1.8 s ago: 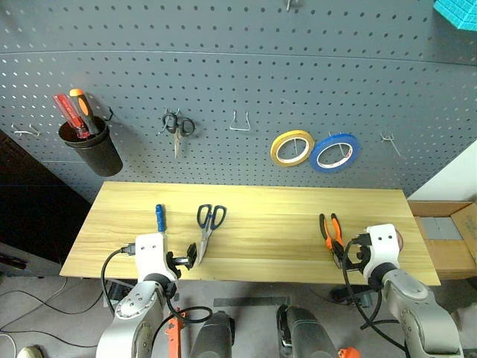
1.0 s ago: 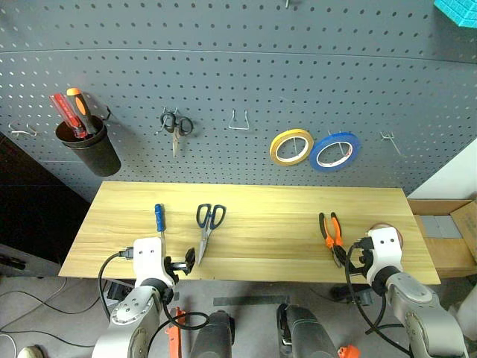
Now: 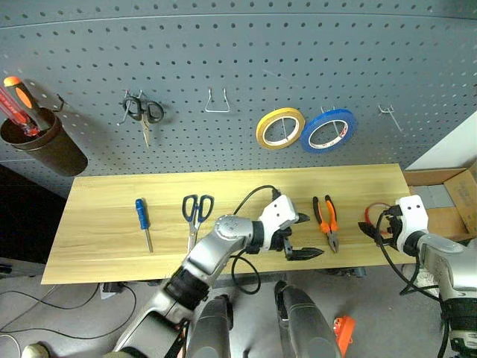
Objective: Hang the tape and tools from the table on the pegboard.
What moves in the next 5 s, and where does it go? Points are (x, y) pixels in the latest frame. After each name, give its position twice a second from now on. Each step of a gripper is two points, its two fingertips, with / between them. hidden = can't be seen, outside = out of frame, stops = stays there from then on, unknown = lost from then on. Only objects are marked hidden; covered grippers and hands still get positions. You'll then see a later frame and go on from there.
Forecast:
red tape roll: (381, 219) (381, 217) (381, 216) (383, 211) (387, 183) (339, 151) (331, 149) (323, 147) (338, 136) (350, 125) (359, 119)
orange and black pliers: (327, 222) (327, 220) (326, 219) (324, 221) (308, 231) (298, 232) (301, 233) (303, 233) (310, 227) (316, 221) (318, 217)
blue-handled scissors: (196, 219) (195, 220) (195, 221) (195, 226) (188, 246) (181, 252) (183, 251) (186, 251) (187, 239) (188, 229) (188, 224)
blue screwdriver: (144, 222) (144, 224) (143, 225) (144, 231) (139, 254) (130, 264) (132, 261) (135, 259) (136, 248) (136, 237) (135, 231)
left gripper: (309, 218)/(324, 251) (314, 215)/(328, 250) (319, 213)/(331, 248) (323, 207)/(333, 243) (297, 183)/(318, 213) (296, 160)/(320, 183) (295, 161)/(319, 185) (294, 162)/(318, 186) (274, 200)/(294, 225) (254, 224)/(272, 250) (246, 225)/(266, 250)
right gripper: (359, 222)/(389, 210) (362, 222)/(387, 211) (365, 222)/(384, 213) (368, 218)/(375, 215) (364, 191)/(370, 189) (323, 163)/(328, 160) (320, 166)/(333, 157) (317, 168)/(338, 153) (306, 190)/(332, 180) (301, 199)/(325, 195) (305, 196)/(323, 194)

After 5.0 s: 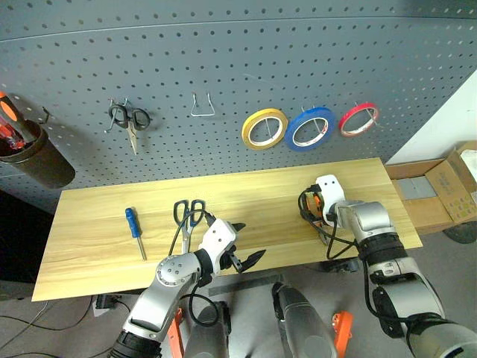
red tape roll: (359, 119) (362, 121) (366, 120) (377, 123) (384, 125) (384, 125) (384, 125) (385, 124) (386, 120) stops
orange and black pliers: (318, 217) (320, 219) (277, 176) (250, 84) (240, 38) (236, 55) (234, 77) (232, 85) (230, 80) stops
blue-handled scissors: (188, 224) (190, 222) (191, 221) (195, 219) (199, 218) (199, 219) (199, 219) (198, 217) (198, 214) (196, 213) (192, 206)
blue screwdriver: (135, 231) (137, 229) (138, 227) (143, 223) (145, 222) hidden hidden hidden (145, 216) stops
left gripper: (246, 225)/(266, 250) (247, 227)/(267, 253) (223, 225)/(252, 244) (193, 194)/(228, 205) (182, 162)/(218, 170) (182, 158)/(218, 166) (180, 166)/(216, 173) (175, 189)/(210, 194) (177, 218)/(211, 222) (181, 230)/(201, 233) (182, 226)/(188, 228)
right gripper: (305, 196)/(323, 194) (308, 197)/(318, 195) (264, 163)/(275, 155) (234, 62)/(246, 56) (221, 10)/(234, 4) (224, 46)/(242, 34) (232, 101)/(261, 78) (242, 164)/(269, 135) (239, 233)/(251, 196) (237, 261)/(244, 220) (240, 244)/(251, 206)

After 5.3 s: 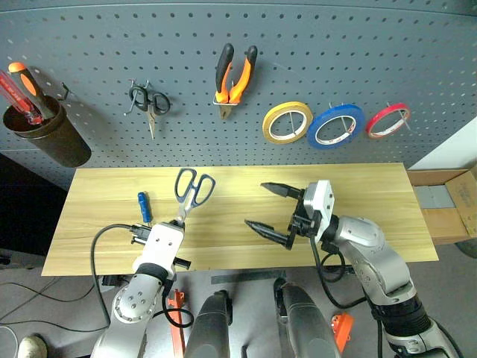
red tape roll: (388, 121) (381, 131) (378, 140) (376, 141) (375, 142) (374, 141) (372, 138) (371, 135) (376, 128) (383, 121) (388, 116)
orange and black pliers: (233, 80) (237, 92) (243, 102) (242, 104) (242, 105) (240, 105) (237, 102) (234, 100) (231, 90) (230, 82) (228, 75)
blue-handled scissors: (190, 197) (163, 166) (143, 144) (153, 142) (155, 142) (154, 140) (159, 136) (164, 133) (158, 125) (152, 118) (147, 114)
blue screwdriver: (146, 216) (150, 220) (155, 223) (157, 225) (157, 225) (156, 225) (154, 224) (152, 223) (147, 220) (145, 218) (142, 215)
left gripper: (177, 219)/(183, 222) (149, 194)/(159, 196) (132, 174)/(143, 175) (143, 172)/(154, 174) (144, 172)/(155, 173) (139, 181)/(154, 182) (132, 204)/(157, 205) (125, 228)/(160, 228) (122, 223)/(156, 223) (124, 211)/(152, 210) (127, 201)/(147, 200)
right gripper: (244, 221)/(261, 184) (242, 192)/(265, 159) (241, 174)/(266, 143) (243, 174)/(267, 144) (243, 175)/(267, 146) (237, 186)/(260, 155) (226, 208)/(246, 174) (215, 230)/(232, 193) (199, 232)/(216, 195) (199, 230)/(215, 194) (198, 227)/(214, 192)

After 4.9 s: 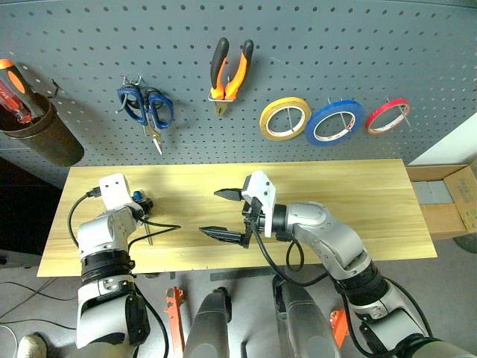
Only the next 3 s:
red tape roll: (388, 116) (388, 116) (394, 125) (394, 135) (389, 132) stops
orange and black pliers: (228, 75) (229, 75) (244, 79) (251, 88) (245, 87) stops
blue-handled scissors: (148, 113) (146, 115) (160, 113) (173, 117) (168, 117) stops
blue screwdriver: (142, 216) (140, 215) (121, 195) (51, 63) (54, 36) (43, 86) hidden
left gripper: (125, 201)/(148, 200) (132, 201)/(140, 199) (118, 185)/(127, 186) (39, 49)/(55, 51) (43, 24)/(59, 25) (28, 73)/(45, 72) (13, 101)/(66, 93)
right gripper: (198, 228)/(214, 193) (198, 225)/(213, 189) (194, 186)/(219, 155) (172, 121)/(207, 95) (166, 123)/(203, 96) stops

